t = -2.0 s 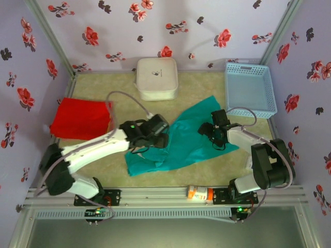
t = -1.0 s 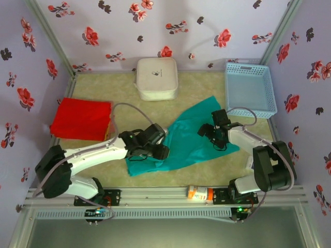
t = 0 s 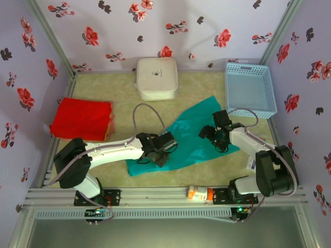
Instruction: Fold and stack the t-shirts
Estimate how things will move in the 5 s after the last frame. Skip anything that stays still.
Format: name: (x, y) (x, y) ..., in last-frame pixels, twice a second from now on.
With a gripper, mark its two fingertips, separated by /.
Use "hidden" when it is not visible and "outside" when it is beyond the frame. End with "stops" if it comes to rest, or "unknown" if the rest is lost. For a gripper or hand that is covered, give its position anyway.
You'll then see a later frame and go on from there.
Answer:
teal t-shirt: (183, 141) (183, 141) (183, 141) (183, 140) (179, 137) (168, 130) (163, 124) stops
robot's left gripper: (151, 143)/(155, 148) (153, 143)/(155, 146) (153, 145)/(155, 147) (150, 139)/(150, 139) (125, 104)/(125, 104) (113, 75)/(113, 75) (115, 62)/(121, 73) (94, 87)/(109, 100) (93, 140)/(108, 144) (102, 155)/(114, 155) (108, 151)/(109, 151)
robot's right gripper: (203, 136)/(216, 144) (203, 135)/(216, 144) (203, 135)/(216, 144) (203, 136)/(216, 144) (203, 133)/(216, 141) (204, 130)/(217, 138) (209, 130)/(222, 139) (214, 138)/(227, 148) (217, 144)/(227, 152) (218, 143)/(225, 148) (222, 145)/(222, 145)

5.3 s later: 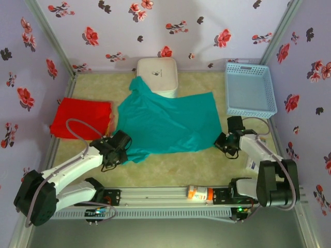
teal t-shirt: (163, 123) (161, 122) (160, 121) (159, 121) (159, 121) (159, 121) (160, 123) (163, 128) (164, 124) (166, 114) (165, 104)
robot's left gripper: (107, 152)/(107, 152) (106, 149)/(106, 149) (106, 149)/(106, 149) (106, 149)/(106, 149) (106, 150)/(106, 150) (106, 150)/(106, 150) (105, 151)/(105, 151) (100, 159)/(100, 159) (101, 165)/(101, 165) (95, 123)/(95, 123) (78, 67)/(78, 67)
robot's right gripper: (218, 146)/(218, 146) (215, 122)/(215, 122) (204, 110)/(211, 116) (211, 118)/(216, 122) (210, 120)/(214, 123) (212, 120)/(212, 120) (218, 124)/(218, 124) (228, 146)/(228, 146) (231, 149)/(231, 149) (235, 112)/(235, 112) (241, 73)/(241, 73)

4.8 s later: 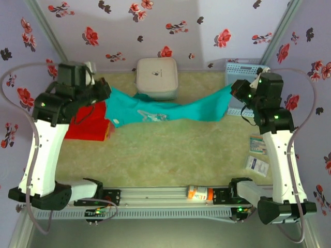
teal t-shirt: (167, 109) (163, 98) (157, 129) (161, 148) (163, 141) (164, 134) (164, 141) stops
robot's left gripper: (89, 86)/(89, 86) (67, 65)/(67, 65) (17, 83)/(17, 83) (80, 90)/(80, 90) (106, 86)/(106, 86) (107, 91)/(107, 91) (103, 113)/(103, 113) (107, 132)/(107, 132) (105, 139)/(108, 138) (100, 145)/(108, 144) (126, 139)/(131, 140)
robot's right gripper: (236, 83)/(236, 83) (249, 74)/(249, 74) (270, 89)/(270, 89) (233, 100)/(233, 100) (219, 93)/(219, 93) (219, 98)/(219, 98) (221, 113)/(221, 113) (221, 118)/(221, 118) (221, 120)/(223, 121) (217, 113)/(228, 120) (213, 120)/(224, 127)

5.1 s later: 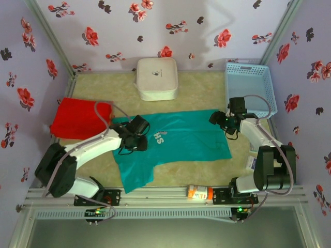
teal t-shirt: (164, 143) (164, 143) (164, 143) (164, 143) (164, 143) (164, 143) (165, 141) (166, 137) stops
robot's left gripper: (128, 137)/(133, 139) (133, 134)/(137, 137) (134, 133)/(135, 134) (136, 133)/(136, 133) (134, 132)/(140, 136) (120, 126)/(128, 129) (117, 122)/(122, 124) (121, 111)/(126, 113) (109, 109)/(119, 112) (100, 140)/(113, 142) (108, 166)/(118, 166)
robot's right gripper: (213, 120)/(223, 127) (213, 121)/(223, 128) (212, 122)/(223, 128) (212, 122)/(223, 129) (212, 122)/(223, 129) (210, 123)/(220, 129) (203, 117)/(214, 122) (211, 115)/(221, 120) (210, 106)/(223, 113) (214, 130)/(231, 139) (218, 139)/(232, 148)

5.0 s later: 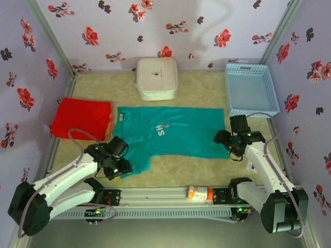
teal t-shirt: (166, 136) (166, 136) (166, 136) (166, 136) (168, 134) (170, 129) (170, 127) (170, 126) stops
robot's left gripper: (108, 166)/(118, 166) (110, 168)/(119, 167) (111, 168)/(119, 168) (115, 166)/(117, 166) (114, 152)/(114, 152) (107, 134)/(107, 134) (108, 123)/(108, 123) (111, 118)/(111, 118) (113, 115)/(113, 115) stops
robot's right gripper: (218, 139)/(232, 148) (221, 146)/(232, 153) (222, 152)/(227, 156) (224, 152)/(224, 152) (225, 149)/(225, 149) (227, 143)/(227, 143) (226, 136)/(226, 136) (223, 131)/(224, 131) (219, 120)/(228, 127) (215, 129)/(226, 139) (209, 126)/(219, 136)

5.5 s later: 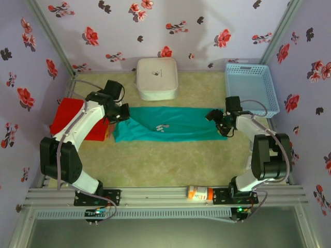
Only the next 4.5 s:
robot's left gripper: (113, 116)/(113, 116) (113, 116)/(113, 116) (116, 109)/(116, 109) (116, 107)/(118, 107) (114, 113)/(124, 113) (122, 122)/(131, 120) (128, 121)/(132, 120) (135, 107)/(136, 106) (134, 103)/(139, 101) (133, 114)/(140, 114)
robot's right gripper: (208, 119)/(218, 129) (208, 113)/(217, 122) (208, 112)/(219, 121) (208, 114)/(219, 123) (209, 115)/(220, 124) (208, 118)/(219, 127) stops

